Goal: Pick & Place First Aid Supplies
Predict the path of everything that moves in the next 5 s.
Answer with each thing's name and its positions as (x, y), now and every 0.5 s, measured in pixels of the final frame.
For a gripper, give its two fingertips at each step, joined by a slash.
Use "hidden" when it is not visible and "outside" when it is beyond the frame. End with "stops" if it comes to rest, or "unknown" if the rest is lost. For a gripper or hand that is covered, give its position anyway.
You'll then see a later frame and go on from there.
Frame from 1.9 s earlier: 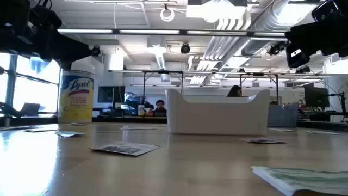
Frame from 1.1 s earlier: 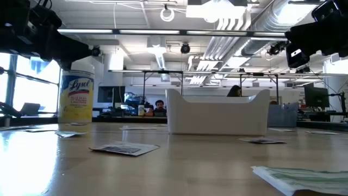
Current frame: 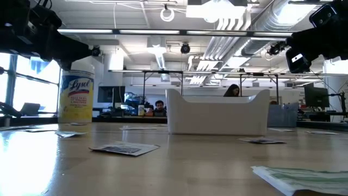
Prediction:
robot's right gripper: (290, 36)/(286, 39) (283, 22)/(279, 26) (270, 34)/(269, 36) (288, 66)/(288, 67) (289, 89)/(289, 89) (291, 116)/(289, 115) (292, 129)/(291, 128) (293, 134)/(293, 132) (291, 133)/(289, 131) (290, 134)/(289, 133) (288, 133)/(288, 133)

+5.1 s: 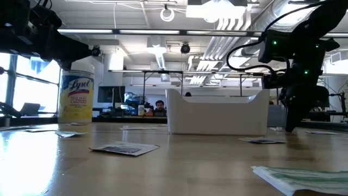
small white bandage packet: (279, 129) (278, 121) (258, 79) (273, 100) hidden hidden hidden hidden hidden hidden hidden
robot's right gripper: (288, 133)/(288, 133) (283, 115)/(283, 115) (261, 69)/(261, 69) (270, 94)/(270, 94) (272, 110)/(273, 110) (262, 106)/(269, 105) (263, 77)/(270, 77) (265, 72)/(273, 74) (325, 96)/(329, 103) outside outside

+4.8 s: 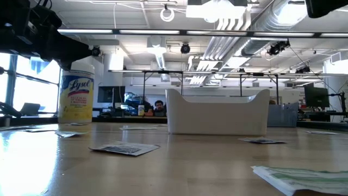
green and white gauze packet: (311, 180) (311, 180) (316, 177) (326, 179) (322, 131) (280, 65) (263, 74) (268, 100) (272, 112) (273, 114) hidden
robot's right gripper: outside outside outside outside outside (291, 43)/(291, 43) (278, 71)/(278, 71) (273, 96)/(273, 96) (281, 107)/(281, 107) (280, 111)/(281, 110) (275, 110)/(279, 107)

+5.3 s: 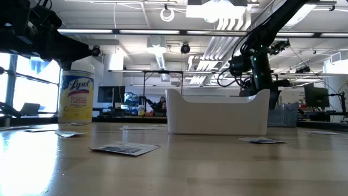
robot's right gripper: (268, 112)/(272, 110) (233, 80)/(236, 80) (181, 82)/(185, 83) (171, 112)/(175, 112) (175, 120)/(182, 119) (178, 123)/(184, 123) (186, 124)/(191, 123) (188, 123)/(194, 122) (192, 125)/(198, 124) (191, 128)/(194, 128) (192, 107)/(192, 107)

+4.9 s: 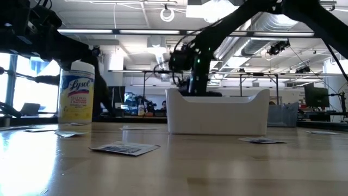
thin white bandage packet: hidden (210, 90) (261, 77) (268, 102) (270, 108) hidden hidden hidden hidden hidden hidden
robot's right gripper: (193, 116)/(193, 116) (220, 83)/(220, 83) (271, 70)/(271, 70) (272, 99)/(273, 99) (274, 106)/(276, 105) (273, 99)/(280, 97) (281, 81)/(288, 80) (305, 86)/(310, 85) (310, 90)/(315, 90) (318, 130)/(324, 128) (315, 137)/(320, 135)

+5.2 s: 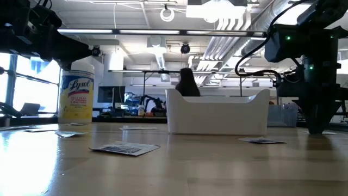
printed wipe sachet: (322, 133) (320, 128) (316, 120) (264, 96) (231, 85) hidden hidden hidden hidden hidden hidden
robot's right gripper: (317, 140)/(321, 139) (314, 137)/(315, 137) (311, 119)/(311, 119) (249, 65)/(249, 66) (231, 106)/(231, 106) (236, 117)/(238, 117) (251, 72)/(256, 73) outside outside outside outside

